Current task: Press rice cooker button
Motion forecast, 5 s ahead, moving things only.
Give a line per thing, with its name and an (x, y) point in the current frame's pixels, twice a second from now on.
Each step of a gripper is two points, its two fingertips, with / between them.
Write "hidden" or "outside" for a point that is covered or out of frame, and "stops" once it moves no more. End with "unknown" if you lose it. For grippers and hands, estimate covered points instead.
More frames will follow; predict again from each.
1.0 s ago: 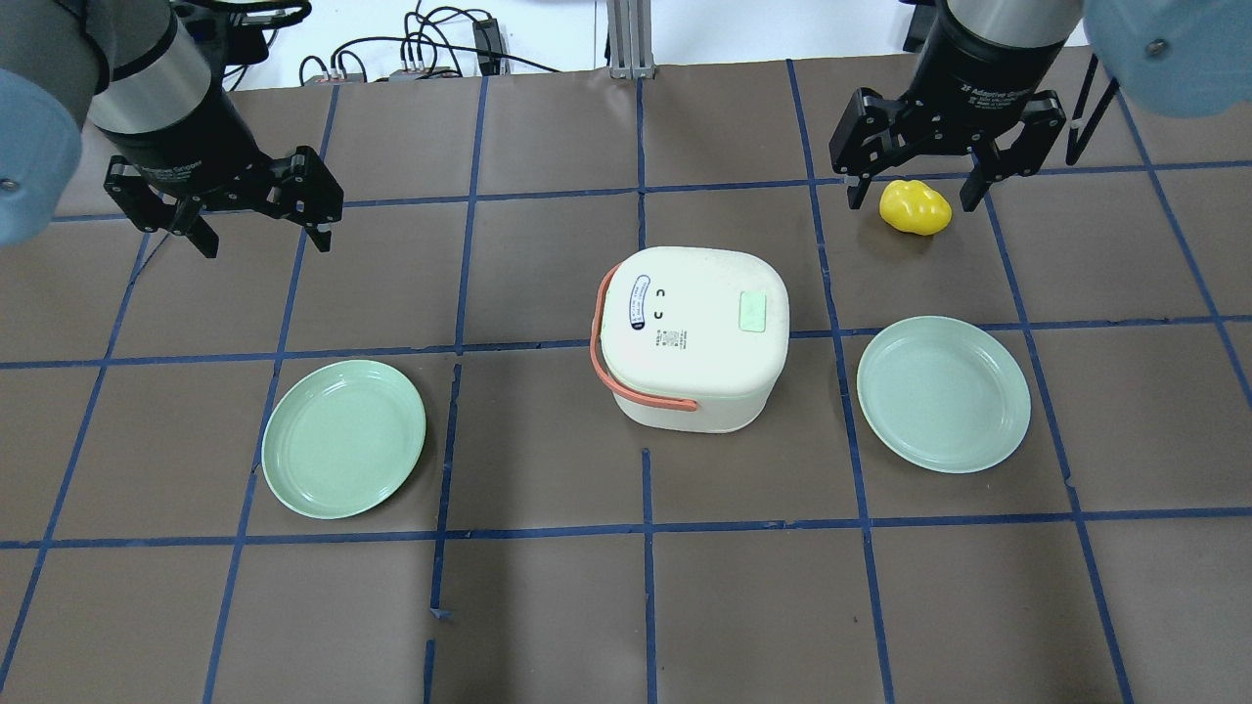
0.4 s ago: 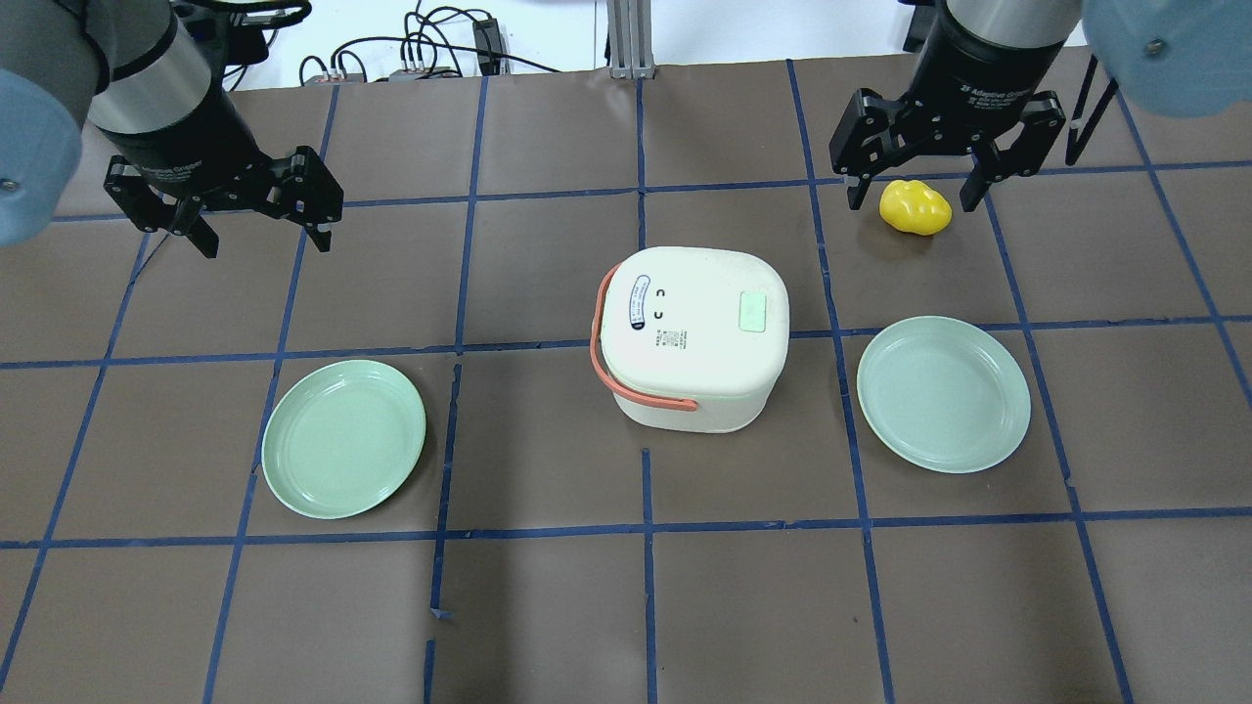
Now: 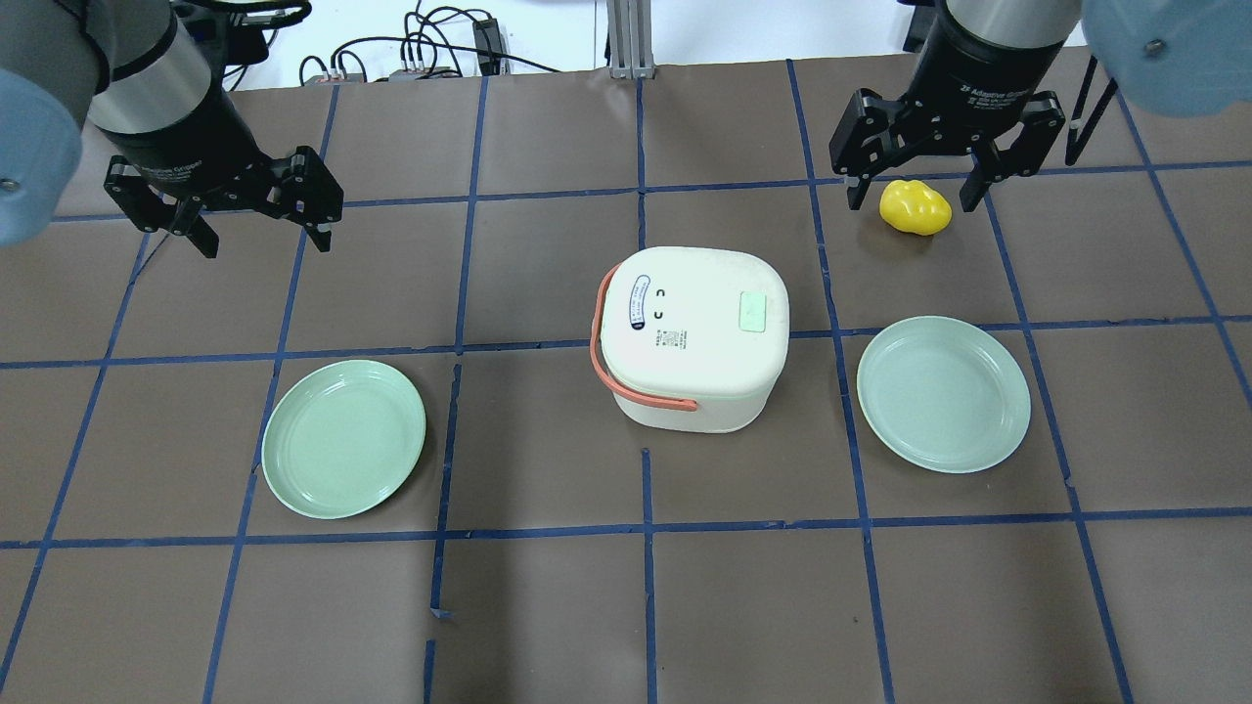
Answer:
robot's right gripper: (857, 200)/(961, 202) (858, 200)/(962, 202) (856, 199)/(960, 201) (845, 205)/(892, 210) (792, 270)/(792, 270) (768, 295)/(769, 295) (758, 300)/(759, 300) (756, 302)/(757, 302) (755, 307)/(755, 307) stops

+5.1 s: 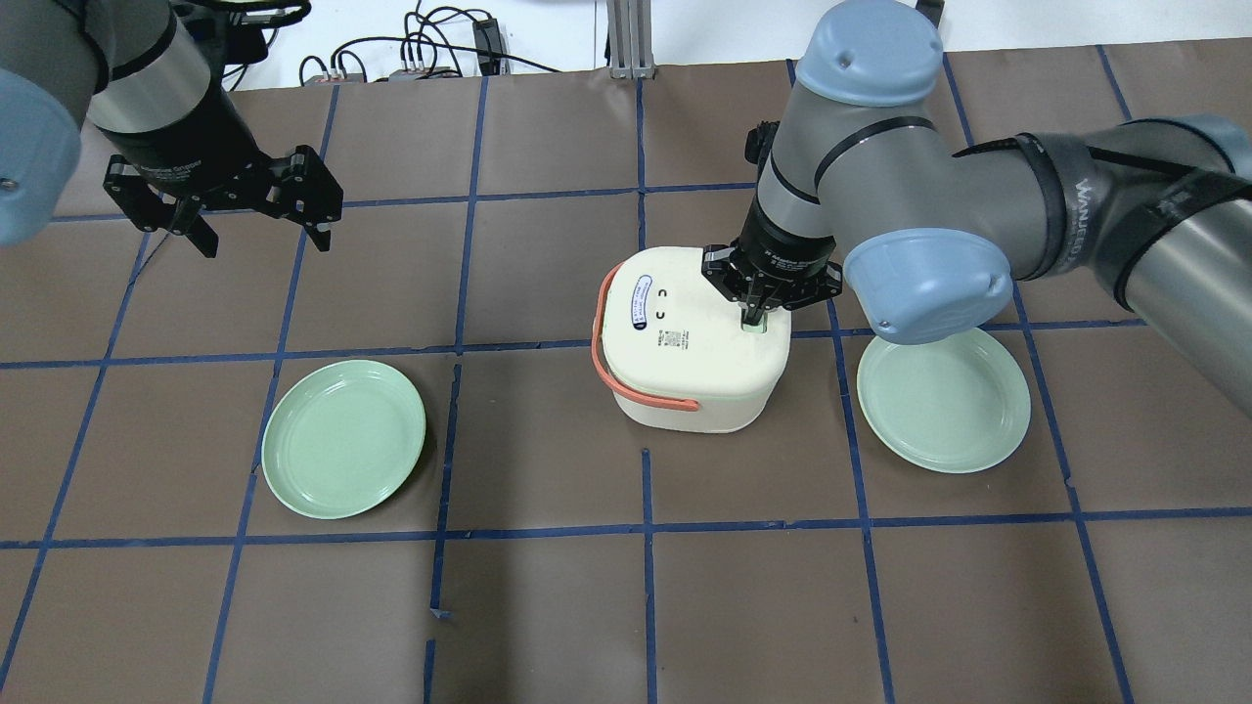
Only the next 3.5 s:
white rice cooker lid: (696, 319) (673, 297) (649, 276) (611, 262) stops
robot's right gripper: (753, 313)/(753, 313) (748, 297)/(754, 298) (779, 230)/(805, 234) (869, 194)/(910, 199) (872, 182)/(979, 189) stops

